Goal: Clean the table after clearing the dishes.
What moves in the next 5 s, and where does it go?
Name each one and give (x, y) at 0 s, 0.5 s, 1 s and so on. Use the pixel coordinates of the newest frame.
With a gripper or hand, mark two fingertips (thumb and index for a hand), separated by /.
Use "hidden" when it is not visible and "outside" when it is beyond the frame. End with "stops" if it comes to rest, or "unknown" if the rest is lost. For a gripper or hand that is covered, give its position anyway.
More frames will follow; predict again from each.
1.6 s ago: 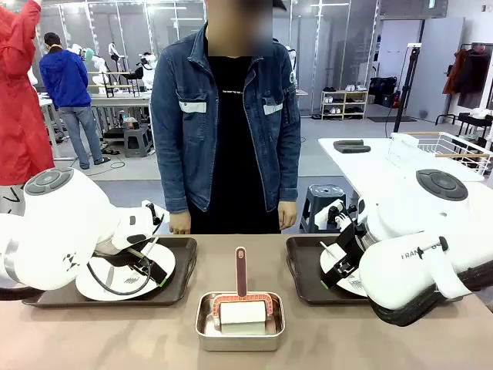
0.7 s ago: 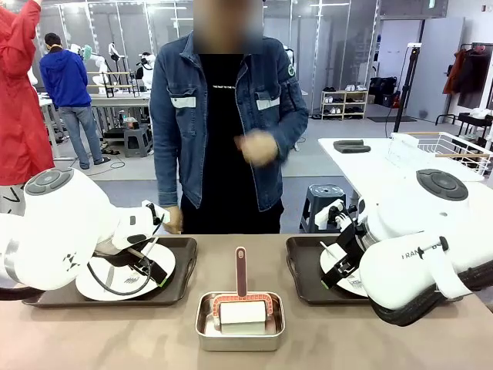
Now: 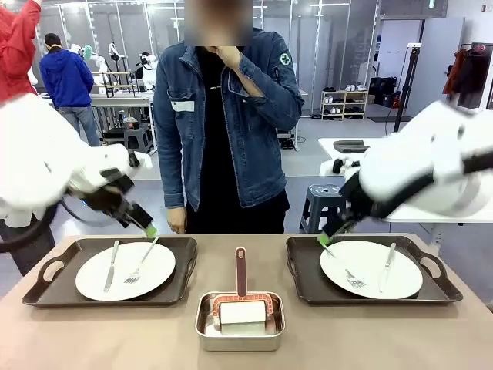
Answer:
dark brown tray: (367, 271) (367, 271) (367, 271) (367, 271) (367, 271) (367, 271) (367, 271) (367, 271) (367, 270) (367, 270) (356, 246)
white plate: (371, 269) (371, 269) (371, 269) (371, 269) (371, 269) (371, 269) (371, 269) (371, 269) (371, 269) (371, 269) (359, 244)
silver fork: (344, 267) (344, 267) (344, 267) (344, 267) (344, 267) (344, 267) (344, 267) (344, 267) (343, 267) (343, 266) (336, 244)
silver knife: (387, 267) (387, 267) (387, 267) (387, 267) (387, 267) (387, 267) (387, 267) (387, 267) (387, 267) (386, 267) (370, 242)
hand on the left: (184, 230)/(181, 234) (190, 229)/(186, 234) (196, 229)/(192, 234) (187, 228)/(183, 234) (190, 230)/(186, 235) (190, 230)/(185, 236) (212, 226)/(208, 232) (260, 230)/(257, 238) (287, 248)/(281, 258) (292, 251)/(285, 257) (293, 237)/(286, 242)
hand on the right: (215, 49)/(210, 45) (224, 59)/(224, 54) (234, 69)/(238, 64) (276, 203)/(282, 208) (287, 227)/(292, 230) (277, 229)/(281, 233) (310, 221)/(316, 225) (381, 224)/(391, 230) (423, 244)/(433, 251) (419, 256)/(429, 254) (393, 232)/(402, 230)
robot's left gripper: (153, 236)/(131, 225) (77, 192)/(79, 205) outside outside outside stops
robot's right gripper: (347, 231)/(324, 243) (375, 210)/(367, 196) (482, 249)/(485, 219) outside stops

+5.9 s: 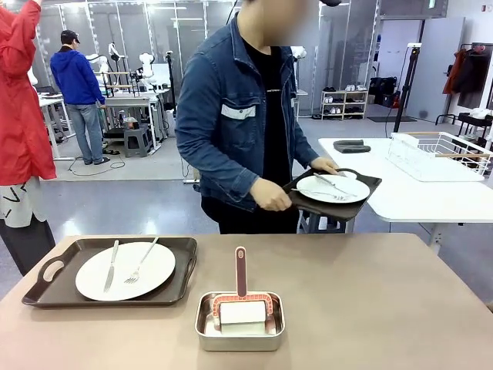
dark brown tray: (331, 192) (352, 174) (366, 162) (366, 164) (370, 166) stops
white plate: (333, 189) (352, 171) (362, 158) (362, 161) (367, 163) stops
silver fork: (320, 193) (346, 176) (360, 163) (359, 165) hidden hidden hidden hidden hidden hidden hidden
silver knife: (334, 185) (350, 169) (359, 157) (359, 160) (363, 162) (363, 162) hidden hidden (363, 162) stops
hand on the left: (290, 203)/(285, 209) (330, 185)/(325, 190) (360, 174)/(355, 180) (364, 171)/(360, 178) (352, 176)/(350, 182) (306, 203)/(311, 209) outside outside (368, 153)/(361, 160) outside outside
hand on the right: (337, 173)/(342, 175) (342, 159)/(338, 160) (345, 147)/(340, 149) outside outside (346, 143)/(351, 140) outside outside outside outside outside
robot's right gripper: outside outside (466, 220)/(457, 206) (354, 246)/(345, 261) (344, 257)/(336, 277) (343, 256)/(335, 276) (288, 231)/(290, 253) (253, 230)/(259, 247) (238, 253)/(246, 269) (240, 263)/(246, 276) (242, 277)/(243, 279)

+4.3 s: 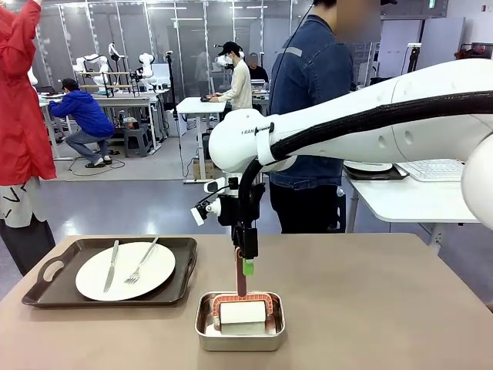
pink lint roller: (242, 298) (242, 298) (242, 298) (243, 299) (243, 276) (276, 240) (298, 246) (311, 262) (309, 273) (312, 281) (327, 284)
silver knife: (363, 162) (363, 162) (363, 162) (363, 162) (363, 162) (363, 162) (363, 162) (363, 158) (367, 141) (372, 130) (374, 129)
dark grey cloth: hidden hidden hidden hidden hidden hidden hidden (358, 138) (368, 136) (372, 130) (371, 131)
hand on the left: outside outside outside outside outside (414, 135)/(409, 142) (389, 146)/(384, 153) (364, 155)/(360, 161) (365, 141)/(361, 148) (369, 132)/(365, 141) (368, 132)/(364, 141)
robot's right gripper: (240, 261)/(247, 274) (240, 270)/(244, 279) (242, 275)/(244, 280) (241, 276)/(242, 279) (242, 257)/(242, 260) (280, 211)/(276, 212) (331, 246)/(325, 244) (330, 246)/(325, 243) (328, 260)/(323, 256) (326, 270)/(321, 265) (344, 279)/(340, 274)

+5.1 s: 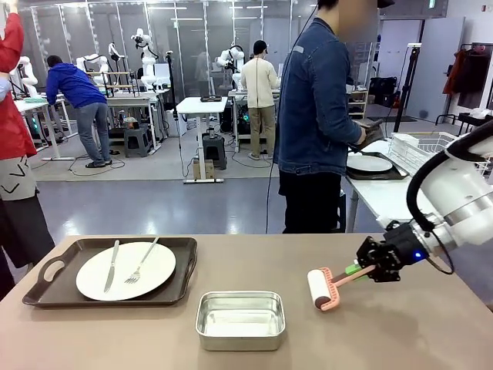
pink lint roller: (333, 284) (368, 284) (408, 284) (436, 269) (452, 254) (453, 257) (454, 258) (452, 256) (420, 242) (329, 234) (273, 260)
white plate: (367, 163) (367, 163) (367, 163) (367, 163) (367, 163) (365, 151) (375, 142) (377, 141) (379, 141) hidden hidden
silver knife: (373, 130) (391, 119) (407, 133) (408, 139) (408, 143) (408, 143) (408, 143) (408, 143) (408, 143) hidden hidden
dark grey cloth: (370, 133) (364, 125) (362, 125) (360, 135) (358, 142) (368, 138) (377, 136) (386, 136) (387, 135) hidden hidden
hand on the left: (366, 133)/(362, 142) (386, 125)/(383, 133) (414, 124)/(410, 133) (395, 150)/(389, 158) (379, 167)/(374, 173) (370, 152)/(366, 160) (373, 141)/(369, 149) (371, 140)/(367, 149) (374, 140)/(369, 147) outside outside
hand on the right: outside outside outside outside outside (361, 133)/(367, 133) (368, 135)/(375, 134) (375, 137)/(383, 136) (374, 137)/(381, 136) outside outside
robot's right gripper: (351, 280)/(347, 274) (390, 277)/(385, 272) (430, 272)/(423, 269) (459, 266)/(450, 263) (469, 234)/(460, 233) (471, 243)/(462, 242) (471, 242)/(462, 240) (471, 242)/(462, 240) (438, 221)/(429, 222) (334, 211)/(328, 216) (276, 239)/(273, 246)

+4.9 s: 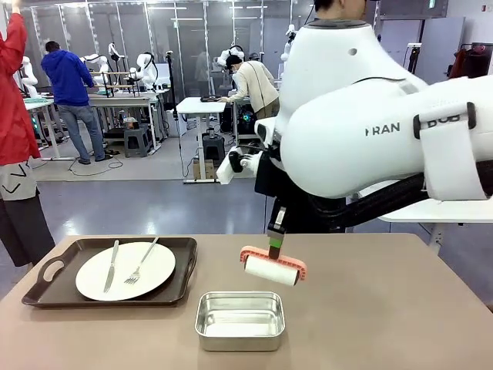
pink lint roller: (273, 260) (270, 262) (261, 270) (232, 294) (238, 297) stops
hand on the left: outside outside outside outside outside (309, 191)/(315, 194) (317, 191)/(323, 194) (300, 194)/(305, 197) (261, 198)/(262, 202) (222, 203)/(220, 207) (201, 208)/(197, 213)
robot's right gripper: (279, 236)/(276, 243) (282, 236)/(278, 243) (262, 249)/(259, 257) (229, 273)/(228, 280) (238, 272)/(238, 278) (241, 277)/(241, 283) (246, 248)/(244, 270) (247, 238)/(245, 261) (246, 235)/(244, 257) (246, 236)/(244, 258) (246, 232)/(242, 253)

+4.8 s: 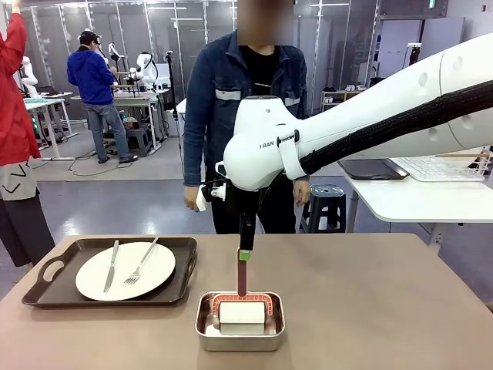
hand on the left: (198, 206)/(194, 210) (205, 211)/(202, 217) (213, 217)/(209, 223) (208, 223)/(204, 230) (180, 228)/(176, 234) (163, 229)/(159, 234) (177, 229)/(173, 235) (187, 230)/(183, 235) (183, 230)/(180, 236) (109, 224)/(95, 230) (78, 245)/(65, 245)
hand on the right: (296, 201)/(300, 207) (303, 210)/(307, 215) (311, 220)/(314, 224) (302, 227)/(306, 231) (272, 229)/(276, 234) (258, 229)/(262, 234) (268, 229)/(272, 234) (275, 230)/(280, 234) (273, 230)/(278, 235) (240, 223)/(241, 230) (191, 240)/(199, 249)
robot's right gripper: (246, 236)/(244, 258) (256, 218)/(246, 232) (256, 218)/(246, 232) (259, 213)/(248, 222) (281, 205)/(270, 200) (403, 222)/(403, 196) outside outside stops

